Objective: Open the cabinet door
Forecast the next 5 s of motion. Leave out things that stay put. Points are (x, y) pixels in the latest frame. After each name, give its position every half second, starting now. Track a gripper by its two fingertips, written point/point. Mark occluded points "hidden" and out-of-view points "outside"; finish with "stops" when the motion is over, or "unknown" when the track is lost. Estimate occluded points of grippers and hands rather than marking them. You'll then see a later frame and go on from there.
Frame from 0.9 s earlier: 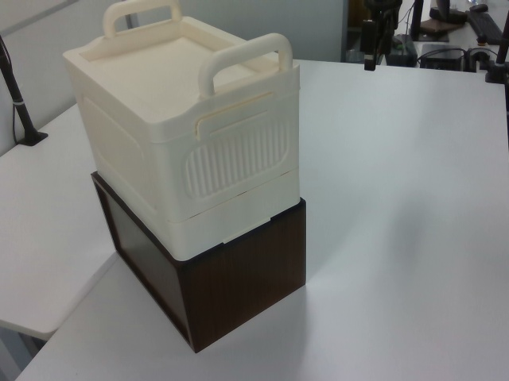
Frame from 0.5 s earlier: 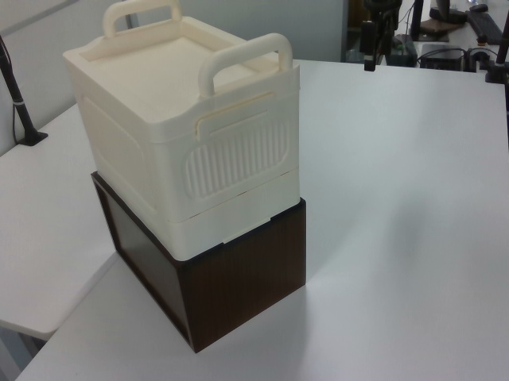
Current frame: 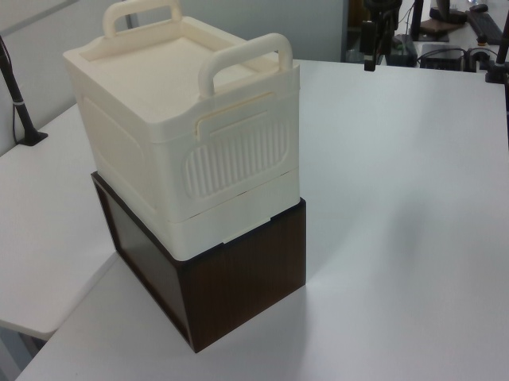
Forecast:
gripper: (387, 56)/(372, 72) (368, 58)/(359, 73) (335, 78)/(344, 97) (304, 92)/(324, 111) (289, 112)/(312, 131) (282, 110)/(301, 126) (283, 119)/(292, 126) (286, 121)/(290, 125) (314, 109)/(324, 115) (344, 48)/(365, 59) (333, 43)/(360, 57)

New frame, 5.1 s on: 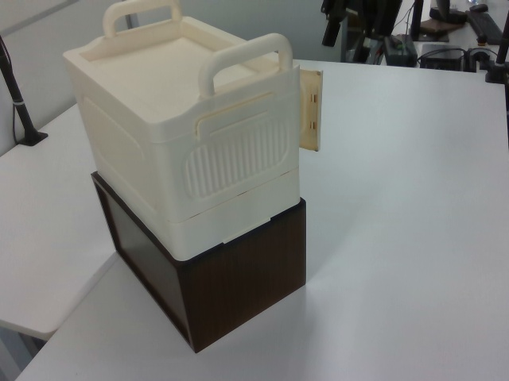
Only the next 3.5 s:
cream cabinet door: hidden hidden hidden (242, 60) (248, 62) (259, 67) (258, 66) (248, 62)
gripper: (329, 47)/(357, 62) (312, 72)/(342, 88) (298, 90)/(324, 106) (313, 56)/(327, 73) (331, 57)/(340, 73) (326, 56)/(332, 73) (314, 52)/(317, 69) (335, 62)/(334, 80)

